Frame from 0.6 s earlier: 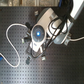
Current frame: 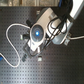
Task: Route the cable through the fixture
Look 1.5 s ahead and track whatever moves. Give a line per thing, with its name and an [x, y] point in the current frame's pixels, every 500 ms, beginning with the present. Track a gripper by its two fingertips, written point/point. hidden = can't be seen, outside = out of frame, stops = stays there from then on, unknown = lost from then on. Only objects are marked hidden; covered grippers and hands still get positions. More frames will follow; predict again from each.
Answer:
robot's right gripper: [39, 38]/[40, 37] [40, 37]/[41, 37] [44, 37]/[45, 37] [45, 36]/[46, 35]

